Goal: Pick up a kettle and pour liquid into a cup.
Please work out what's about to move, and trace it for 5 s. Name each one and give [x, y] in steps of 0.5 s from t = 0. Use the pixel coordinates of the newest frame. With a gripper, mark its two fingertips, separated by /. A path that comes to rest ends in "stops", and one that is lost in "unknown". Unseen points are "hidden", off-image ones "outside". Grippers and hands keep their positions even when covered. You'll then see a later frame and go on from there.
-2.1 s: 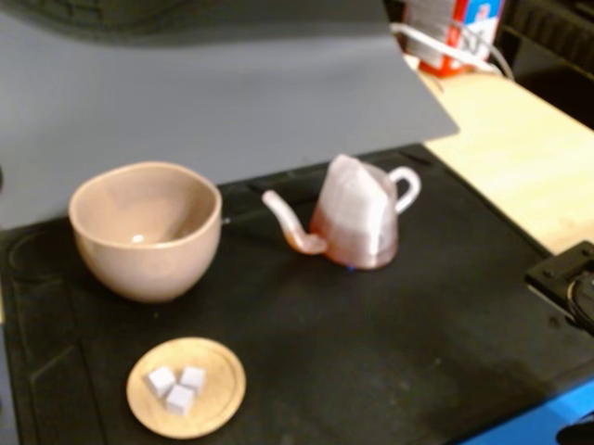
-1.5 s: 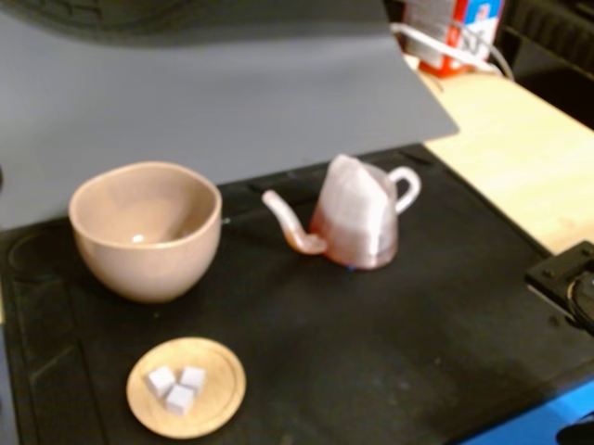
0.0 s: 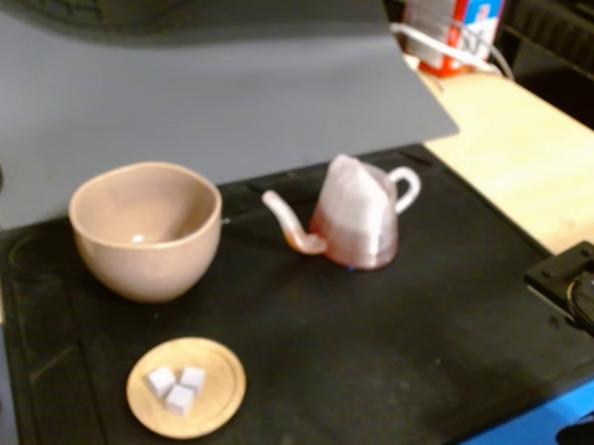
translucent white kettle: [351, 214] [351, 214] [351, 214] [351, 214] [351, 214] [351, 214] [351, 214] [351, 214] [353, 214] [358, 213] [352, 192]
gripper: [571, 440]/[572, 440] [571, 440]/[572, 440] [521, 295]/[521, 295] [494, 181]/[495, 181] [423, 170]/[439, 163] [417, 181]/[441, 167] [403, 178]/[429, 162] [398, 164]/[423, 148] [393, 171]/[409, 161] [412, 160]/[415, 158] [418, 135]/[421, 133]

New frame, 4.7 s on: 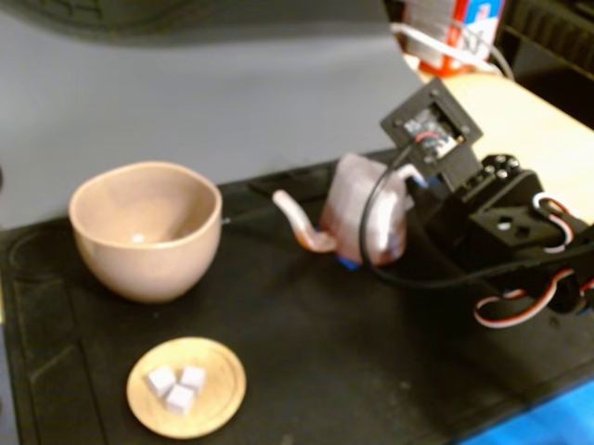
translucent white kettle: [360, 212] [347, 179] [333, 146] [294, 133] [298, 129] [295, 124] [292, 119] [288, 113] [283, 110] [278, 113] [277, 114]
gripper: [412, 160]/[415, 158] [407, 77]/[410, 76] [388, 79]/[391, 77] [349, 67]/[352, 64] [343, 55]/[346, 52] [346, 41]/[349, 38] [335, 45]/[337, 42] [322, 30]/[324, 27] [320, 31]/[322, 28] [308, 33]/[310, 30] [310, 32]/[311, 29]

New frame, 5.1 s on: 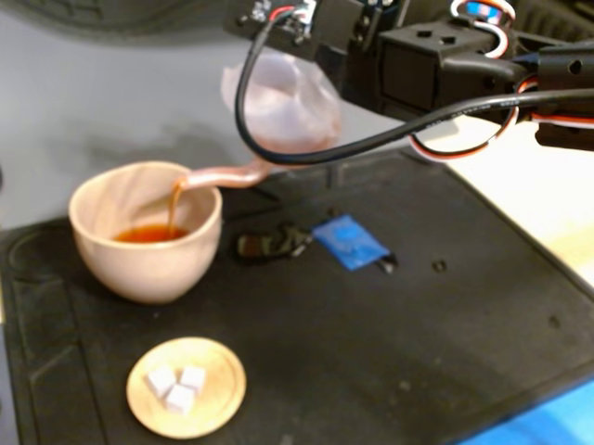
translucent white kettle: [278, 113] [278, 114] [279, 97] [290, 81] [332, 116] [349, 164] [358, 194] [360, 210] stops
gripper: [310, 32]/[311, 29] [310, 32]/[311, 29] [309, 32]/[311, 29] [341, 26]/[343, 24] [393, 64]/[396, 62] [406, 117]/[409, 116] [411, 147]/[414, 146] [407, 158]/[410, 156] [407, 158]/[410, 157] [406, 158]/[408, 157] [395, 172]/[421, 155]

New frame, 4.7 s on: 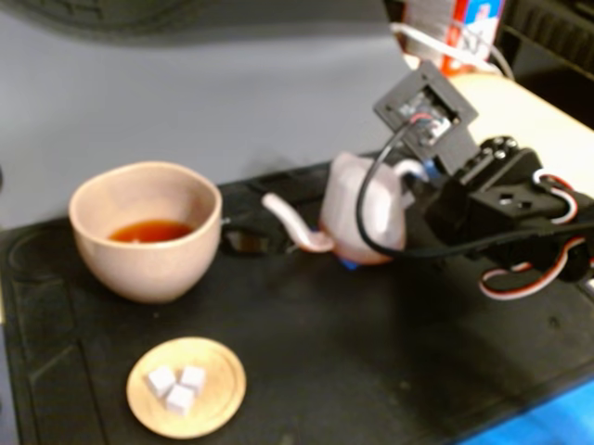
gripper: [405, 158]/[412, 155] [395, 172]/[423, 154] [413, 163]/[442, 145] [439, 136]/[463, 123] [520, 33]/[521, 33] outside [562, 46]/[563, 47] [520, 204]/[521, 204] [553, 406]/[553, 406] [567, 435]/[568, 435] [567, 435]/[568, 435]

